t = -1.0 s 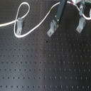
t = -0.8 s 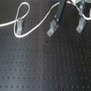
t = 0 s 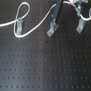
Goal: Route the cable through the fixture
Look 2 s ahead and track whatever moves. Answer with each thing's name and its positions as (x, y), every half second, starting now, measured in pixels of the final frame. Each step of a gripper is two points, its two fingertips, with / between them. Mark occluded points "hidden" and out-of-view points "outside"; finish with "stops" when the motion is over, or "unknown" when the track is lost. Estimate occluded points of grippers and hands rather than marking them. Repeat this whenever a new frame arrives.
robot gripper: (79, 16)/(81, 15) (78, 21)/(80, 20) (78, 22)/(80, 21) stops

